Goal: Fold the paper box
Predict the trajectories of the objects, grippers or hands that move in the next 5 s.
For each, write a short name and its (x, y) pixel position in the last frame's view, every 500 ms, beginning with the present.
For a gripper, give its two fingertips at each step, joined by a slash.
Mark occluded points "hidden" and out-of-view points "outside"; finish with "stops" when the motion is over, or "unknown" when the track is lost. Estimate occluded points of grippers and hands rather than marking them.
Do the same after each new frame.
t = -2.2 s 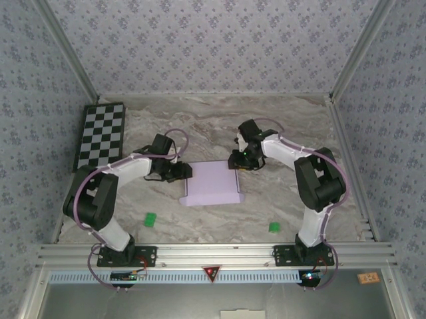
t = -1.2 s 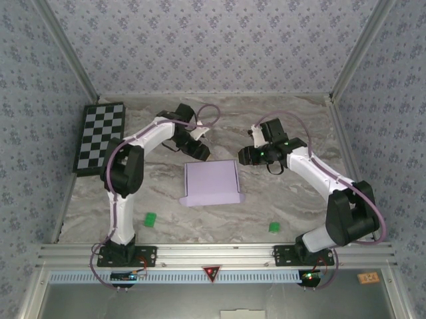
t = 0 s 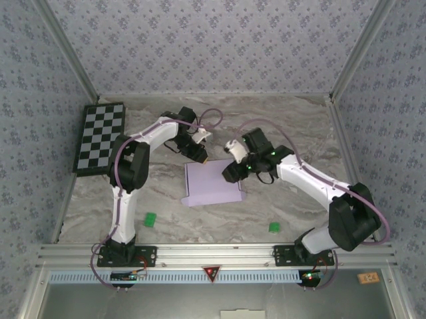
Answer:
lilac paper box: (213, 183) (214, 182) (214, 180) (215, 178) (215, 175) (214, 167) (214, 158) (214, 155) (214, 164) (216, 178) (216, 179)
robot's left gripper: (202, 162)/(204, 163) (201, 161)/(204, 162) (201, 160)/(204, 161) (201, 158)/(203, 159) (201, 157)/(202, 158) (200, 154)/(200, 155) (196, 156)/(196, 157) (188, 157)/(190, 158) (170, 143)/(175, 144) (161, 151)/(168, 152) (163, 154)/(177, 155)
robot's right gripper: (224, 175)/(232, 168) (218, 205)/(220, 182) (218, 201)/(217, 178) (219, 199)/(216, 176) (222, 196)/(217, 173) (223, 190)/(217, 167) (213, 169)/(209, 150) (212, 162)/(209, 153) (213, 161)/(213, 152) (213, 179)/(215, 170) (214, 180)/(217, 163)

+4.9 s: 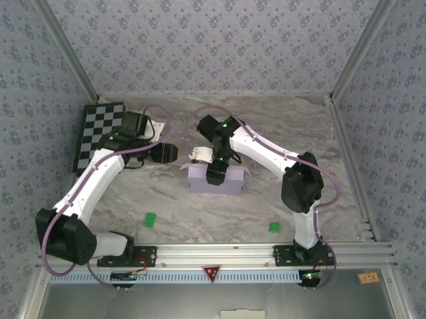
lilac paper box: (216, 179) (216, 179) (216, 179) (217, 178) (217, 178) (216, 177) (208, 176) (204, 176) stops
robot's left gripper: (162, 154)/(175, 155) (169, 158)/(184, 160) (175, 167)/(189, 169) (181, 169)/(190, 170) (186, 171)/(191, 172) (188, 172)/(190, 172) (173, 175)/(179, 175) (172, 152)/(188, 160) (192, 162)/(202, 176) (196, 169)/(201, 179) (197, 170)/(202, 178)
robot's right gripper: (214, 182)/(217, 166) (218, 166)/(226, 151) (243, 170)/(257, 166) (241, 172)/(251, 171) (242, 173)/(248, 172) (243, 172)/(245, 172) (232, 166)/(232, 166) (230, 166)/(231, 166) (230, 166)/(231, 166) (230, 166)/(231, 166) (229, 165)/(235, 163)

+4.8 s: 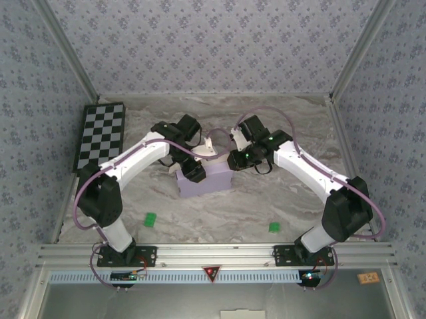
robot's right gripper: (230, 165)/(234, 165) (230, 164)/(237, 162) (231, 164)/(237, 162) (233, 160)/(242, 158) (234, 159)/(241, 157) (235, 157)/(236, 157) (233, 158)/(239, 156) (233, 160)/(234, 159) (233, 160)/(234, 160) (237, 162)/(238, 162) (239, 160)/(240, 160)

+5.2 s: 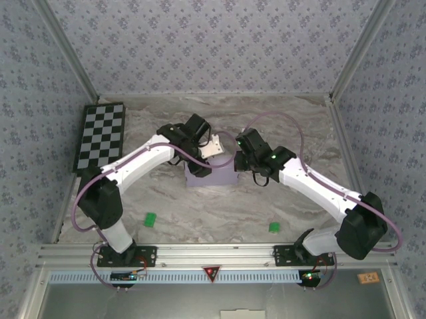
robot's left gripper: (201, 159)/(206, 171) (171, 140)/(184, 147) (170, 152)/(183, 156) (178, 149)/(187, 151) (182, 151)/(187, 152) (180, 149)/(187, 151) (181, 149)/(188, 151) (178, 152)/(186, 153) (179, 152)/(186, 154) (184, 154)/(185, 155) (185, 154)/(186, 154)

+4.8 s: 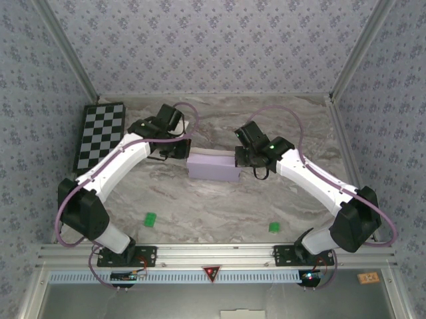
robot's left gripper: (185, 154)/(186, 154) (186, 154)/(186, 154) (185, 156)/(186, 156) (185, 160)/(186, 160) (185, 160)/(186, 160) (185, 160)/(186, 160) (181, 163)/(185, 163) (170, 150)/(185, 149) (173, 149)/(189, 147) (175, 146)/(190, 144) (176, 149)/(189, 148)

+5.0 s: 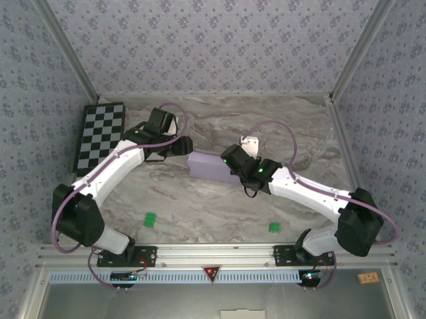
lilac paper box: (214, 167) (215, 167) (215, 168) (215, 168) (214, 168) (214, 167) (215, 168) (215, 168) (215, 167) (214, 140) (214, 141)
robot's left gripper: (176, 149)/(189, 148) (178, 153)/(189, 151) (178, 156)/(189, 154) (178, 159)/(189, 157) (178, 159)/(188, 157) (177, 150)/(187, 148) (187, 155)/(190, 154) (181, 156)/(191, 153) (188, 156)/(198, 153) (185, 135)/(196, 132) (187, 145)/(198, 143)
robot's right gripper: (243, 159)/(244, 160) (243, 162)/(250, 163) (243, 158)/(250, 159) (243, 163)/(247, 164) (242, 165)/(244, 166) (242, 164)/(244, 165) (243, 163)/(244, 164) (239, 160)/(248, 164) (234, 159)/(244, 164) (226, 126)/(241, 131) (226, 135)/(240, 139)

